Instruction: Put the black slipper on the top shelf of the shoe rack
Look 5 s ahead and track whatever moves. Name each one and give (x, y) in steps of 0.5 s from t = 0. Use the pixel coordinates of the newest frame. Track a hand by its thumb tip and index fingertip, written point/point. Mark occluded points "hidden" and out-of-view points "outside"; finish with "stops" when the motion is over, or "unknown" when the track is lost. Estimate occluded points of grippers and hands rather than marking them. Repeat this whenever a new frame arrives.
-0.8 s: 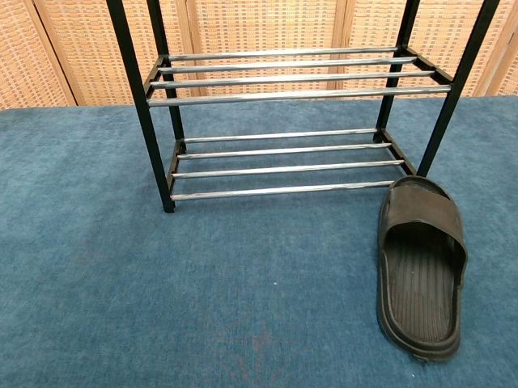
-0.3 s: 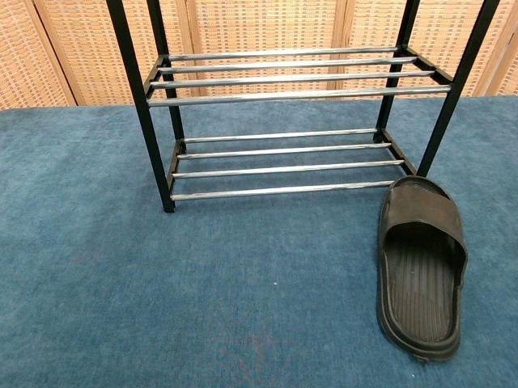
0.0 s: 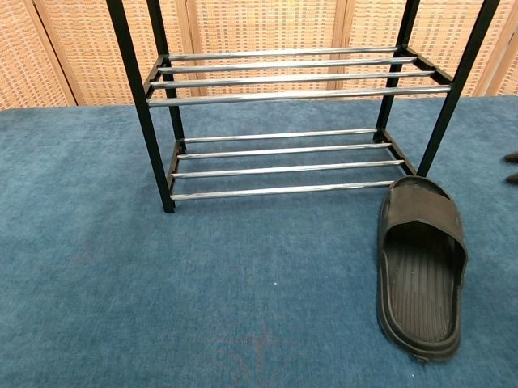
black slipper: (421, 268) (421, 268) (421, 268) (421, 268) (424, 284) (438, 235) (441, 172) (400, 85) (365, 57) (350, 55) (349, 57)
five-fingered robot hand: outside (514, 327)/(397, 262) (490, 323)/(374, 285) (479, 327)/(363, 301) (469, 339)/(376, 318) (496, 297)/(386, 280) (506, 237)/(387, 223) (445, 137)/(347, 119) (398, 98)/(314, 82) (386, 98)/(295, 75) (397, 94)/(296, 65)

